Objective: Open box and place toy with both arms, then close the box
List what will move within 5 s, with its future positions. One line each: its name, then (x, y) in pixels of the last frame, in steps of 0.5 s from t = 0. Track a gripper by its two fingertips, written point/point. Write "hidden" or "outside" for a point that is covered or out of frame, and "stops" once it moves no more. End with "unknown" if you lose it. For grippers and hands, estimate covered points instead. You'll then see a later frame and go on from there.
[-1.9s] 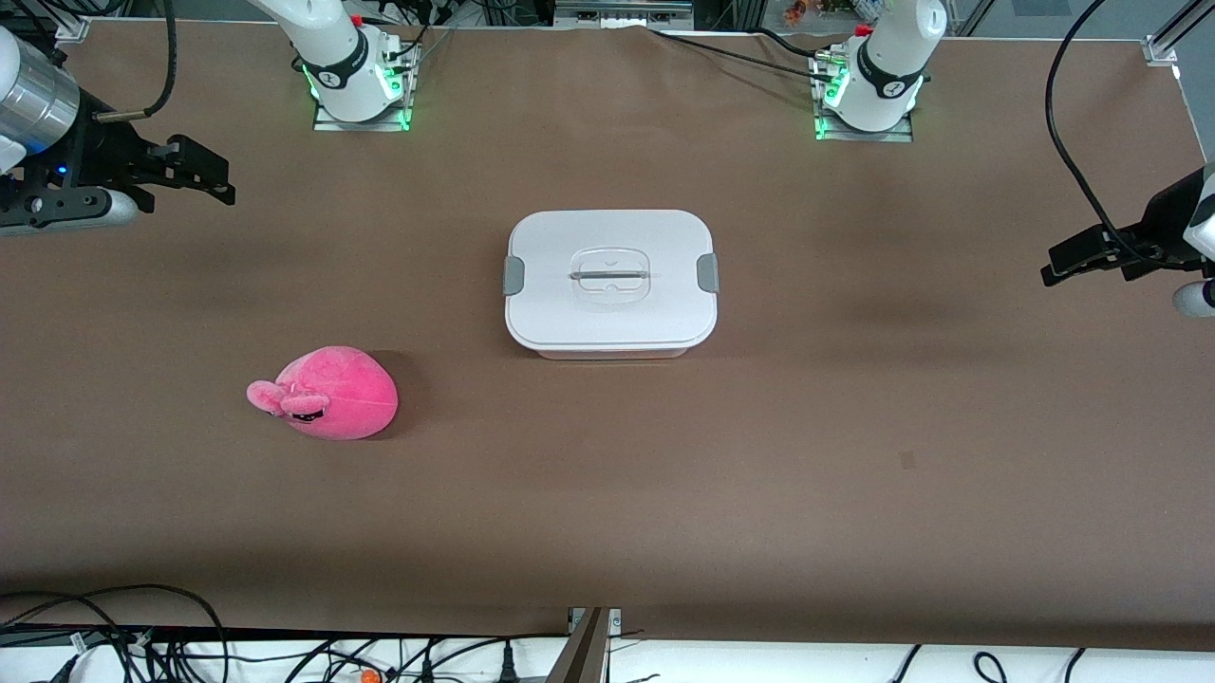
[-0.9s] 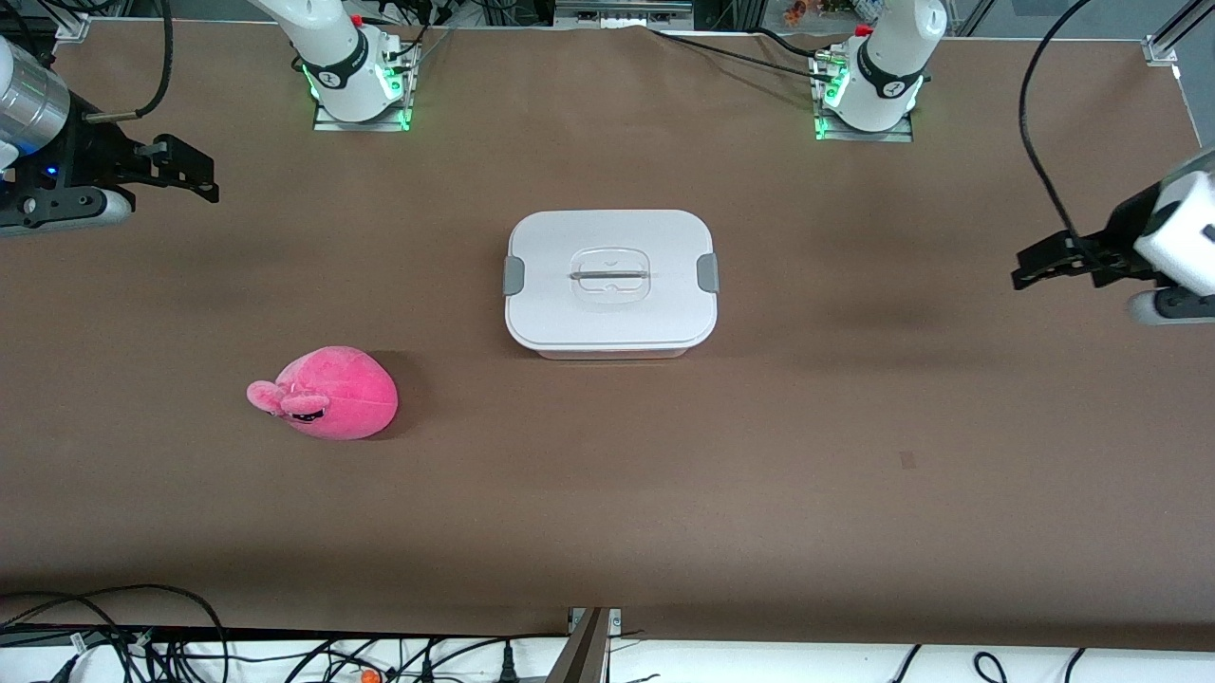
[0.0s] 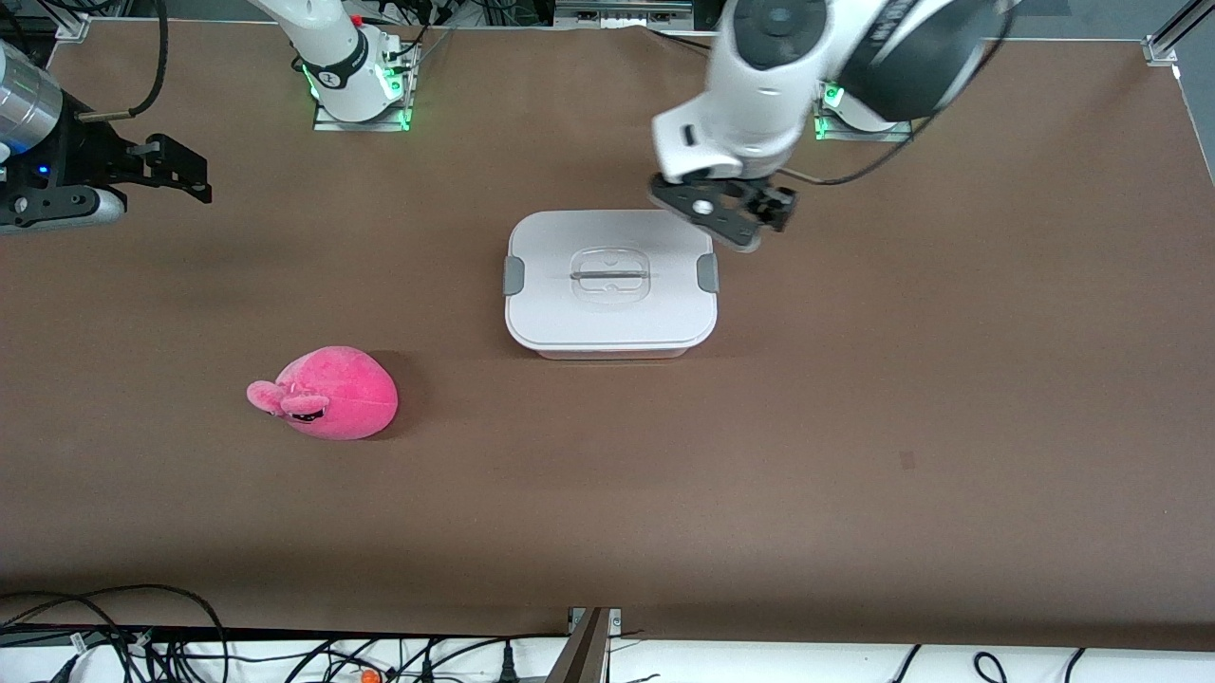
white box lid with grey clips: (609, 279) (609, 279) (609, 279) (609, 279) (609, 279) (609, 279) (609, 276) (609, 274) (624, 270) (681, 269) (834, 312)
robot's left gripper: (694, 190)/(752, 224) (607, 218)/(636, 267) (608, 254)/(620, 307) (607, 256)/(616, 308) (609, 250)/(615, 292) (611, 250)/(614, 272) (611, 255)/(613, 263) (611, 257)/(612, 261) (622, 252)/(623, 256) (672, 245)/(674, 249) (858, 283)/(861, 288)
robot's right gripper: (127, 203)/(205, 196) (128, 205)/(205, 198) (121, 207)/(198, 201) (122, 208)/(199, 202) (126, 209)/(202, 204) (128, 211)/(203, 205) (131, 213)/(206, 207) (153, 245)/(224, 240) (191, 278)/(256, 272) (216, 311)/(277, 307) (250, 367)/(302, 368)

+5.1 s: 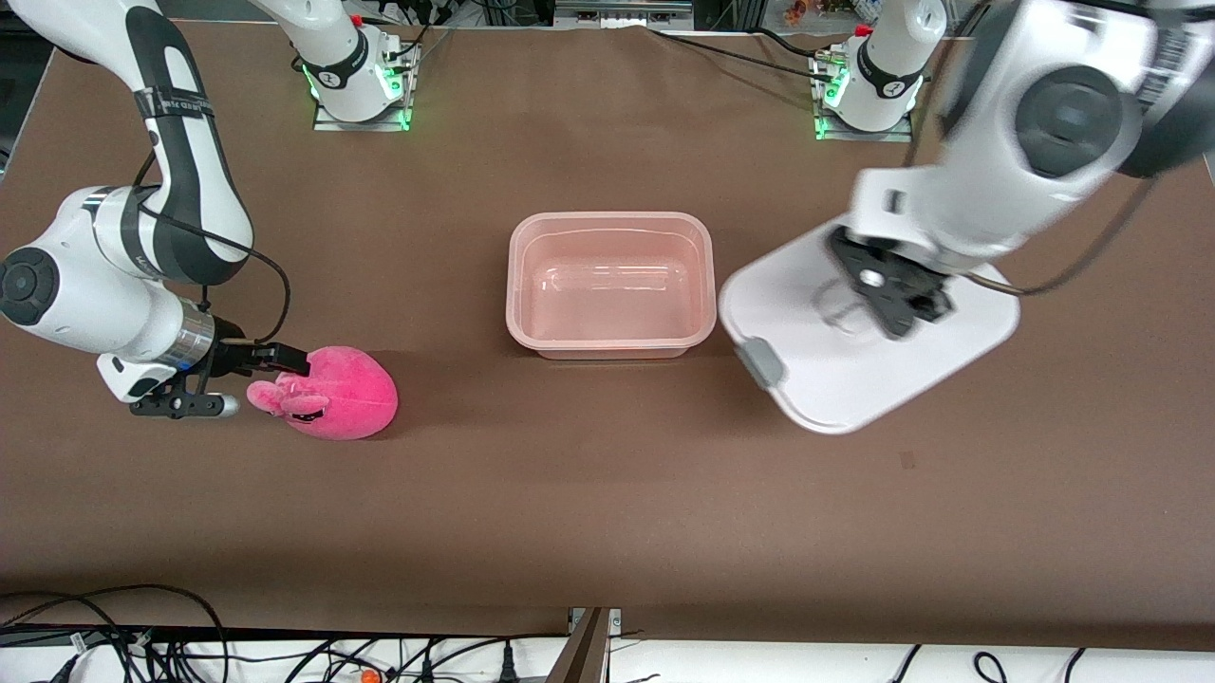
white box lid with grey clips: (868, 323) (1018, 332) (1082, 336) (1086, 336) (1082, 335) (1082, 334) (1082, 334) (1082, 334) (1082, 334) (1082, 334) (1065, 335)
pink plush toy: (328, 393) (331, 394) (339, 390) (353, 380) (404, 314) (482, 258) (526, 263) (549, 276) (571, 289) (590, 298) (602, 298)
robot's left gripper: (899, 297)/(903, 301) (1093, 317)/(1097, 321) (1124, 316)/(1128, 320) (1119, 317)/(1122, 321) (1114, 317)/(1118, 321) (1114, 316)/(1118, 320) (1114, 316)/(1118, 320) (1114, 316)/(1118, 320) (1114, 316)/(1117, 320) stops
robot's right gripper: (250, 371)/(303, 372) (267, 387)/(317, 389) (290, 392)/(316, 393) (318, 381)/(327, 379) (375, 316)/(381, 313) (488, 243)/(492, 238) (545, 249)/(547, 243) (568, 259)/(569, 253) (583, 279)/(584, 274) (598, 306)/(604, 285) (617, 319)/(642, 273)

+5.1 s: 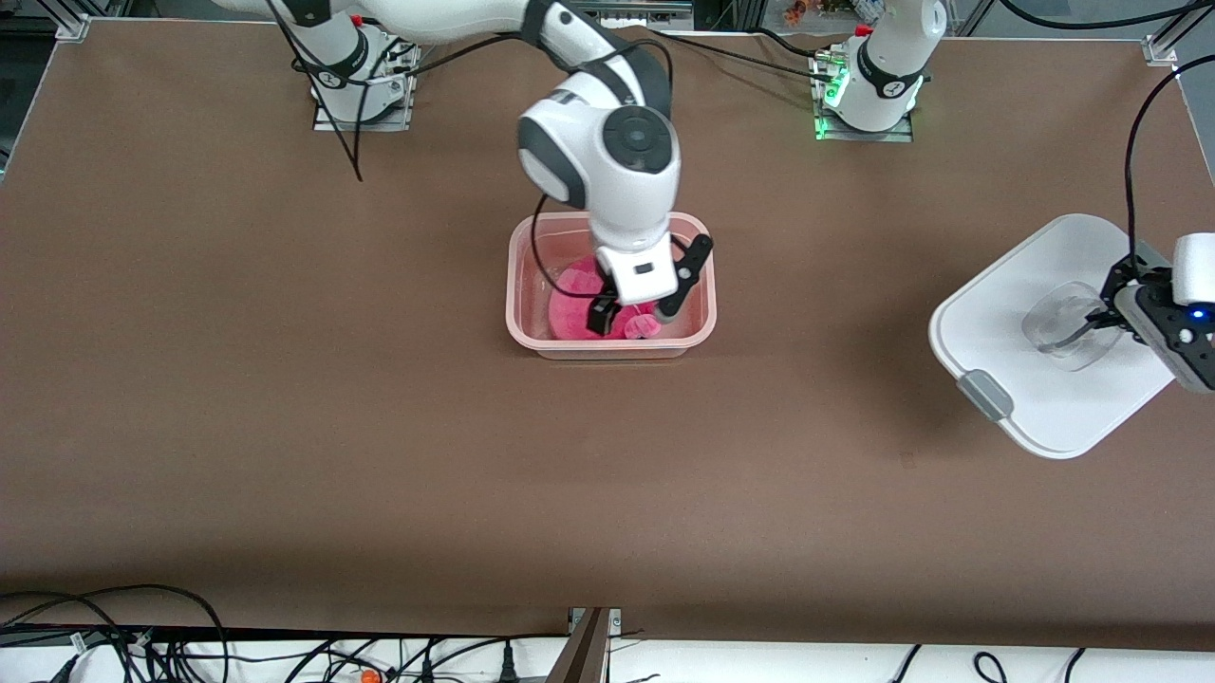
white box lid with grey clips: (1061, 336) (955, 336) (788, 309) (674, 286) (633, 283) (615, 284) stops
robot's left gripper: (1095, 318)/(1098, 322) (969, 317)/(972, 322) (782, 291)/(783, 296) (679, 276)/(679, 280) (624, 268)/(624, 272) (618, 271)/(618, 275) stops
robot's right gripper: (605, 328)/(633, 282) (465, 320)/(520, 272) (281, 303)/(353, 269) (201, 235)/(272, 221) (141, 222)/(215, 214) (144, 221)/(217, 212) (139, 217)/(213, 209) (145, 215)/(218, 207) (145, 215)/(218, 207) (143, 215)/(217, 206) (134, 215)/(209, 207)

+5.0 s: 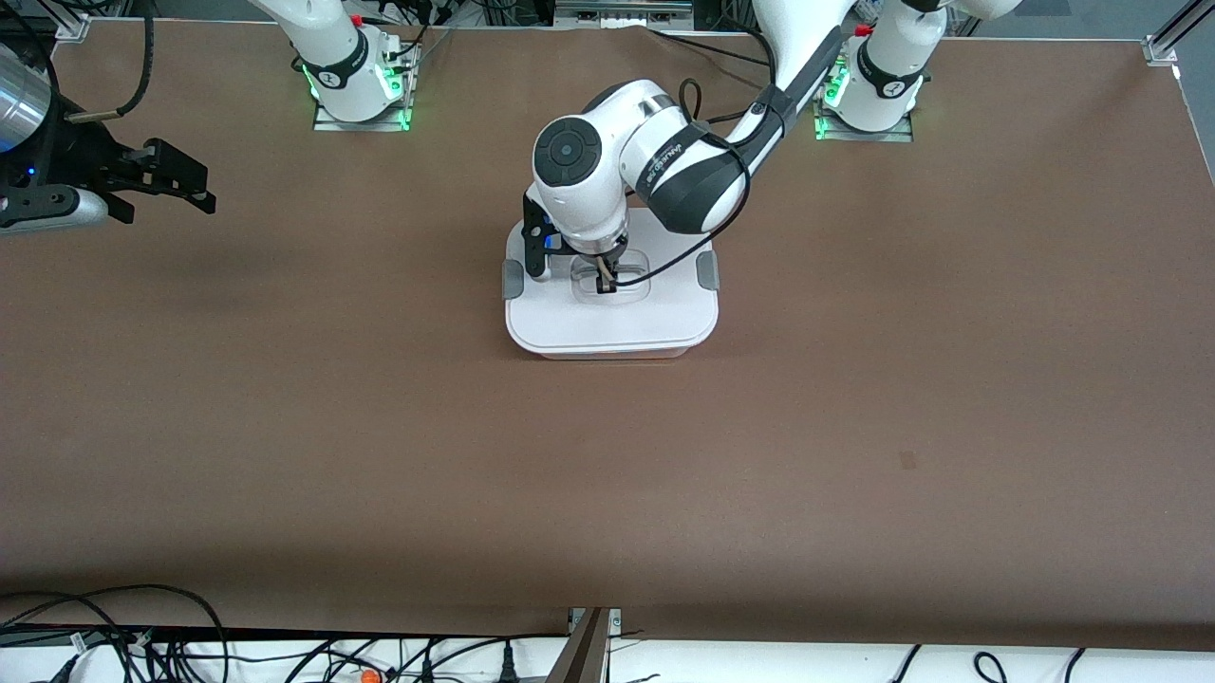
robot's left gripper: (612, 267)/(612, 271) (612, 266)/(612, 270) (612, 266)/(612, 270) (613, 265)/(613, 269) (613, 266)/(613, 270) (615, 265)/(616, 274) (616, 252)/(617, 295) (625, 255)/(631, 309) (698, 298)/(720, 356) (869, 340)/(923, 398) (1047, 340)/(1135, 381)

